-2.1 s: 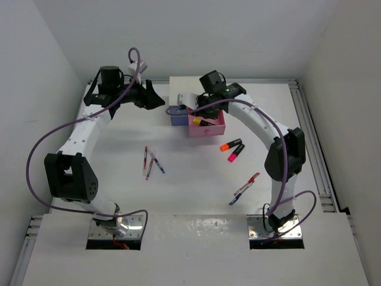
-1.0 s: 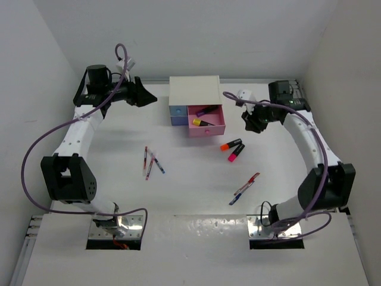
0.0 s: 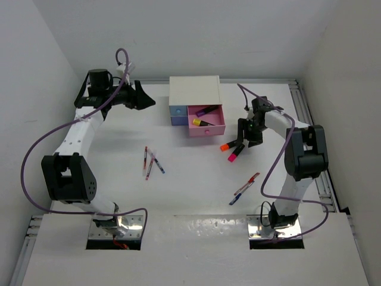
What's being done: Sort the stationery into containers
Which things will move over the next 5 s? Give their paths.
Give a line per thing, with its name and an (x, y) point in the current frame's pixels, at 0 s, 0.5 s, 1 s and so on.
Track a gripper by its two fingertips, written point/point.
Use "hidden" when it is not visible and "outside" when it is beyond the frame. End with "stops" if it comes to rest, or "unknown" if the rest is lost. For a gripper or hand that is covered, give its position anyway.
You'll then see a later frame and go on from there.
pink highlighter: (236, 153) (237, 154) (240, 161) (244, 159) (247, 157) (235, 139) (222, 135) (216, 130) hidden hidden hidden
robot's left gripper: (147, 99)/(155, 102) (144, 102)/(152, 105) (141, 106)/(150, 108) (141, 108)/(150, 111) (149, 111)/(157, 116) (192, 128)/(196, 137) (212, 131)/(219, 138) (218, 130)/(223, 134) (210, 99)/(212, 101) (207, 117)/(208, 121) (205, 111)/(210, 122)
robot's right gripper: (237, 145)/(248, 146) (238, 147)/(247, 149) (242, 153)/(247, 155) (247, 157)/(250, 159) (249, 151)/(253, 153) (239, 126)/(242, 128) (223, 120)/(226, 121) (220, 116)/(223, 117) (241, 109)/(249, 112) (250, 120)/(259, 119) (248, 137)/(255, 129)

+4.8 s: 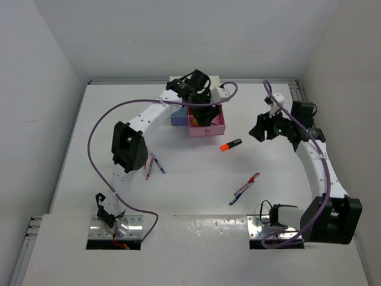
robot's left gripper: (204, 114)/(209, 125) (200, 96)/(205, 104) (189, 80)/(192, 88) (179, 86)/(183, 92) (176, 86)/(180, 92) (174, 86)/(178, 91) (174, 86)/(177, 91) (174, 85)/(177, 90) (173, 85)/(176, 90) (171, 85)/(174, 89) (168, 89)/(172, 93)
robot's right gripper: (250, 132)/(259, 127) (245, 140)/(248, 127) (239, 148)/(236, 135) (234, 147)/(231, 137) (231, 142)/(229, 137) (234, 144)/(232, 140) (233, 143)/(231, 139) (234, 146)/(230, 133) (238, 149)/(234, 137) (241, 147)/(240, 139) (237, 128)/(241, 126)

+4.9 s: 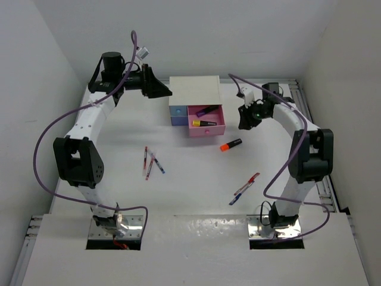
orange highlighter: (231, 145) (231, 145) (231, 147) (230, 152) (230, 152) (230, 152) (230, 152) (231, 156) (231, 157) (233, 158) (222, 158)
robot's left gripper: (169, 89)/(172, 93) (163, 89)/(167, 93) (157, 92)/(162, 96) (153, 94)/(158, 98) (153, 95)/(158, 99) (151, 94)/(156, 99) (150, 94)/(155, 99) (150, 94)/(155, 98) (150, 94)/(155, 98) (150, 95)/(155, 99) (167, 110)/(171, 124)
robot's right gripper: (239, 128)/(243, 125) (233, 134)/(237, 133) (232, 144)/(238, 144) (234, 172)/(241, 171) (232, 160)/(240, 156) (231, 154)/(238, 151) (235, 162)/(239, 159) (237, 164)/(240, 163) (231, 164)/(240, 160) (234, 163)/(237, 162) (222, 162)/(224, 160)

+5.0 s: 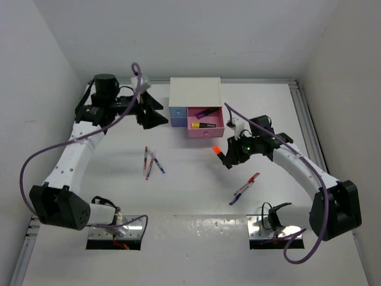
orange highlighter: (222, 157) (214, 162) (210, 164) hidden hidden hidden (205, 122) hidden hidden hidden hidden
pink drawer: (205, 123) (205, 123) (205, 123) (205, 123) (205, 123) (205, 123) (205, 123) (205, 123) (205, 123) (207, 118) (205, 111)
robot's left gripper: (164, 108)/(169, 120) (199, 152)/(191, 169) (206, 158)/(200, 170) (204, 151)/(203, 156) (203, 103)/(204, 107) (205, 110)/(206, 115) (207, 105)/(208, 107) (208, 142)/(208, 142) (207, 136)/(207, 136) (206, 127)/(206, 127) (201, 117)/(201, 117)
robot's right gripper: (224, 162)/(226, 161) (212, 167)/(214, 166) (209, 168)/(210, 168) (212, 142)/(216, 143) (237, 117)/(242, 118) (239, 123)/(245, 122) (241, 127)/(249, 125) (243, 132)/(252, 130) (244, 135)/(253, 133) (244, 137)/(253, 136) (244, 142)/(253, 141)

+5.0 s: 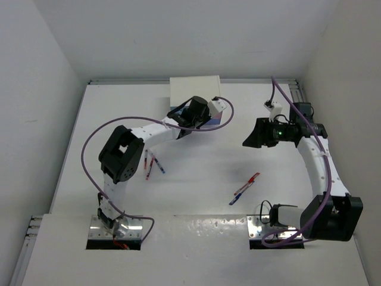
robot's left gripper: (201, 116)/(201, 116) (200, 108)/(200, 109) (181, 119)/(185, 131) (181, 130)/(182, 134) (190, 130)/(189, 134) (198, 122)/(198, 127) (199, 125)/(198, 131) (200, 123)/(200, 129) (197, 119)/(197, 125) (197, 119)/(197, 123) (196, 120)/(196, 121)
robot's right gripper: (244, 143)/(252, 142) (243, 143)/(252, 142) (238, 111)/(249, 110) (219, 93)/(230, 93) (213, 94)/(225, 94) (209, 96)/(221, 96) (207, 97)/(219, 96) (207, 97)/(219, 96) (207, 98)/(219, 97) stops

